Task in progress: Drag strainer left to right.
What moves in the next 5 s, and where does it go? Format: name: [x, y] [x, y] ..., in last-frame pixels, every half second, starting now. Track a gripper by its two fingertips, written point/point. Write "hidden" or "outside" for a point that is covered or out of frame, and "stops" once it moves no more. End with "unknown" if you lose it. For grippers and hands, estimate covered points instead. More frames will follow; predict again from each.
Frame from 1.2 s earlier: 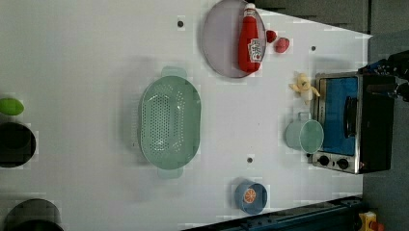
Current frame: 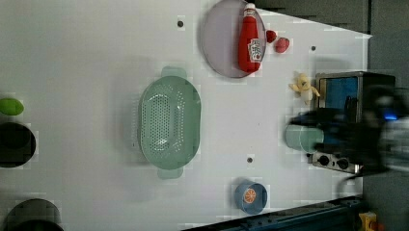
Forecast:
green oval strainer: [169, 123] [169, 123] [169, 123] [170, 123] [174, 123] [184, 124] [196, 125] [210, 127] [231, 127] [246, 125] [260, 124]
black robot gripper: [288, 122]/[313, 148] [202, 129]/[225, 157] [169, 127]/[183, 160] [170, 117]/[178, 148] [181, 106]/[187, 136] [191, 107]/[195, 135] [201, 110]/[205, 138] [214, 114]/[217, 143] [233, 113]/[236, 140] [247, 112]/[250, 138] [261, 110]/[265, 136]

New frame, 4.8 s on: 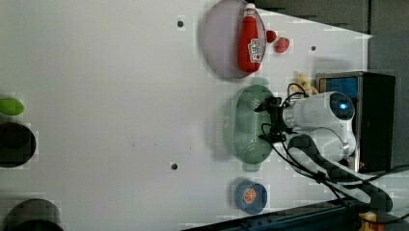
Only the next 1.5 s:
green oval strainer: [254, 124] [267, 124] [273, 124] [275, 126]
black robot gripper: [254, 110]/[258, 137] [269, 110]/[273, 135] [278, 113]/[283, 138] [282, 119]/[294, 144]

